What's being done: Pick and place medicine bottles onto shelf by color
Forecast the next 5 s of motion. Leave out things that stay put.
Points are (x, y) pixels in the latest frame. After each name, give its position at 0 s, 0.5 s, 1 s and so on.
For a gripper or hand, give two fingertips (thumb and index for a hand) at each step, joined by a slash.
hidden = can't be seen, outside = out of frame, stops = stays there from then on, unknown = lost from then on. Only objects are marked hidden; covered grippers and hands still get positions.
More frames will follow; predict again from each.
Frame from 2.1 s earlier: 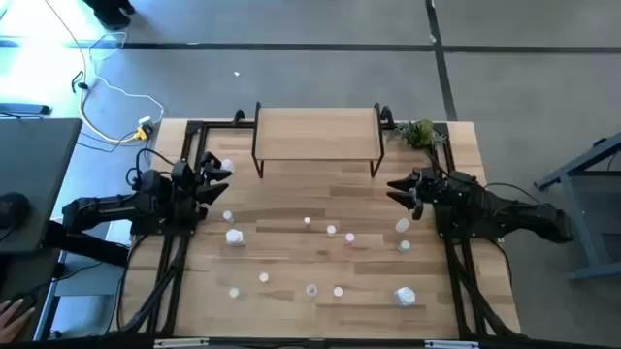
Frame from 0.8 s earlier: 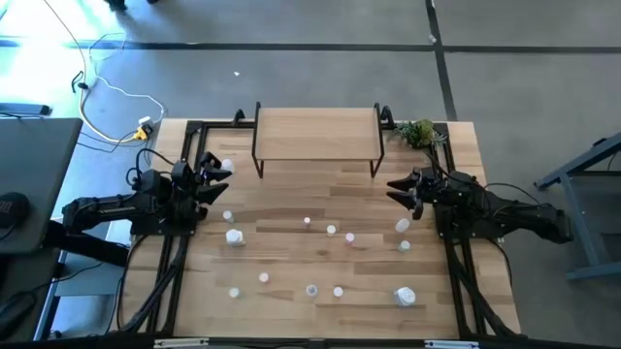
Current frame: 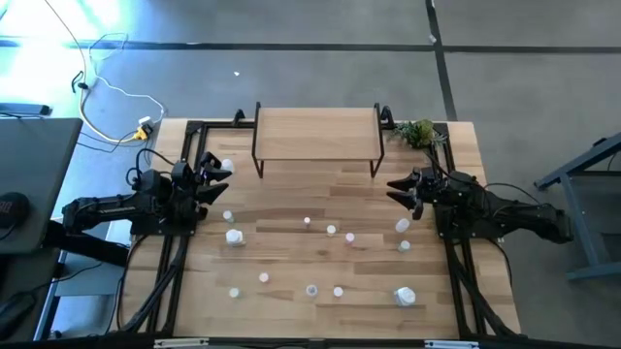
black rectangular case: hidden hidden hidden hidden hidden hidden hidden hidden hidden (74, 75) (19, 152)
hand on the right: outside outside outside outside outside outside outside outside outside (78, 59)/(92, 70) (48, 137)/(55, 144)
robot's left gripper: (232, 174)/(230, 185) (232, 174)/(230, 185) (232, 174)/(230, 185) (232, 171)/(229, 181) (231, 160)/(228, 166) (224, 146)/(222, 153) (219, 130)/(225, 140) (205, 123)/(215, 129) (211, 147)/(223, 150) (214, 157)/(226, 159) (213, 159)/(224, 164)
robot's right gripper: (386, 193)/(386, 184) (386, 193)/(386, 184) (386, 193)/(386, 184) (386, 193)/(386, 184) (386, 191)/(386, 185) (389, 177)/(389, 176) (405, 158)/(404, 155) (422, 143)/(422, 139) (425, 138)/(426, 135) (409, 144)/(413, 141) (407, 148)/(409, 145)

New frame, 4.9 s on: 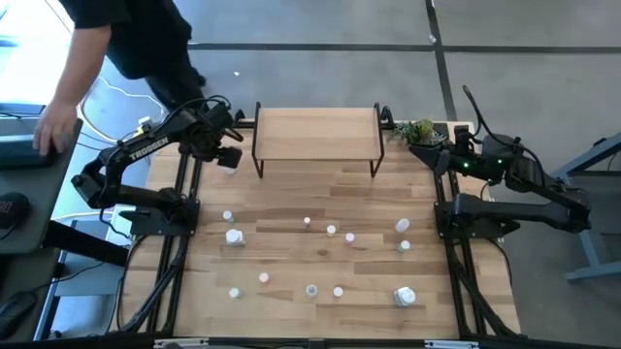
hand on the right: (36, 147)/(44, 154) (94, 98)/(102, 106) (80, 13)/(87, 26) outside outside outside outside outside outside outside outside
robot's left gripper: (213, 161)/(224, 164) (216, 159)/(226, 165) (221, 158)/(230, 164) (223, 160)/(232, 167) (224, 162)/(231, 167) (225, 162)/(230, 167) (222, 161)/(227, 166) (218, 139)/(224, 144) (218, 114)/(225, 119) (226, 86)/(233, 91) (257, 106)/(263, 111)

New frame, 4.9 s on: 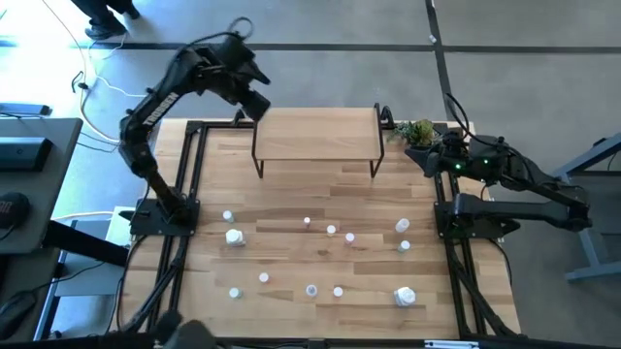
robot's left gripper: (252, 100)/(258, 106) (267, 119)/(273, 124) (269, 127)/(275, 132) (270, 130)/(276, 135) (270, 131)/(276, 136) (269, 130)/(277, 137) (269, 130)/(278, 137) (271, 132)/(280, 140) (266, 125)/(275, 133) (275, 122)/(284, 131) (281, 155)/(289, 163)
robot's right gripper: (403, 150)/(409, 147) (400, 151)/(405, 148) (396, 153)/(402, 150) (396, 155)/(401, 151) (395, 156)/(401, 152) (395, 156)/(401, 152) (395, 156)/(401, 152) (395, 156)/(401, 152) (395, 156)/(401, 152) (392, 167)/(396, 161) (394, 197)/(399, 192)

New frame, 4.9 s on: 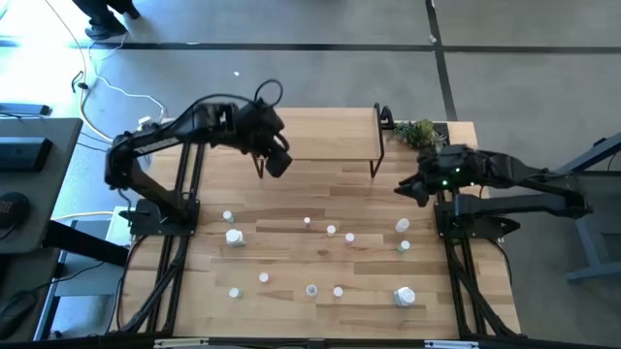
white round medicine bottle: (402, 225) (402, 225) (402, 225) (402, 225) (402, 225) (402, 225) (402, 225) (402, 225) hidden hidden (365, 116)
robot's left gripper: (280, 149)/(288, 158) (292, 168)/(297, 178) (298, 184)/(299, 196) (298, 192)/(297, 205) (296, 196)/(295, 209) (296, 195)/(295, 208) (296, 193)/(295, 206) (296, 193)/(295, 206) (296, 187)/(296, 200) (296, 170)/(298, 181) (294, 156)/(297, 167)
robot's right gripper: (394, 192)/(398, 186) (398, 213)/(406, 210) (404, 220)/(415, 218) (408, 218)/(419, 216) (405, 219)/(417, 217) (402, 223)/(413, 220) (396, 225)/(408, 221) (396, 227)/(406, 224) (393, 233)/(399, 230) (366, 206)/(372, 203) (361, 146)/(366, 141)

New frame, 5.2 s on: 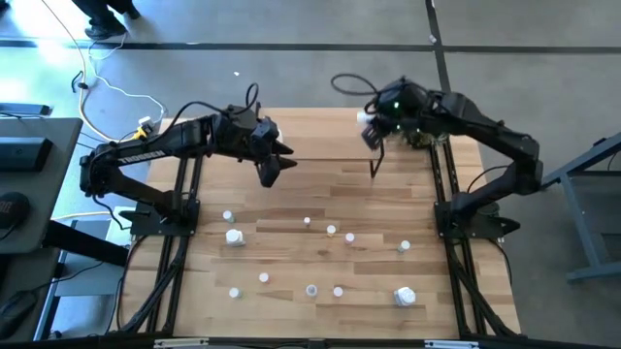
white round medicine bottle: (365, 116) (367, 118) hidden (369, 144) stops
robot's left gripper: (293, 153)/(297, 163) (290, 151)/(294, 162) (289, 153)/(293, 163) (289, 155)/(293, 165) (286, 158)/(290, 168) (276, 171)/(280, 181) (252, 204)/(255, 216) (231, 226)/(232, 239) (224, 228)/(226, 241) (224, 230)/(227, 244) (229, 228)/(232, 243)
robot's right gripper: (368, 119)/(374, 114) (371, 133)/(376, 127) (368, 148)/(372, 142) (369, 150)/(372, 143) (364, 148)/(370, 138) (358, 134)/(365, 123) (356, 129)/(363, 118) (359, 138)/(368, 129) (363, 152)/(372, 143) (362, 167)/(371, 156) (363, 165)/(372, 154)

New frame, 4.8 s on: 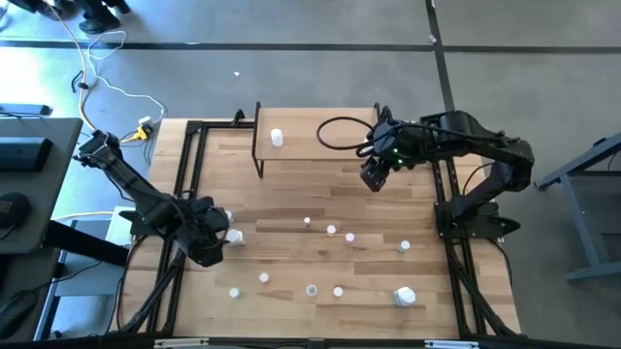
white square medicine bottle: (235, 238) (235, 238) (235, 238) (239, 240) (243, 243) (250, 202) (259, 151) (262, 111) (264, 100) (269, 105) (270, 110)
robot's left gripper: (227, 227)/(229, 242) (230, 230)/(233, 245) (232, 230)/(236, 244) (234, 233)/(236, 243) (240, 239)/(242, 249) (260, 218)/(262, 228) (271, 157)/(275, 167) (253, 98)/(258, 109) (260, 92)/(265, 101) (267, 103)/(270, 111) (267, 107)/(270, 115)
robot's right gripper: (363, 165)/(372, 155) (362, 165)/(372, 154) (362, 165)/(371, 154) (363, 165)/(372, 154) (363, 165)/(372, 154) (362, 156)/(372, 146) (363, 127)/(374, 118) (366, 108)/(377, 99) (372, 99)/(384, 91) (373, 99)/(385, 91) (376, 102)/(387, 94)

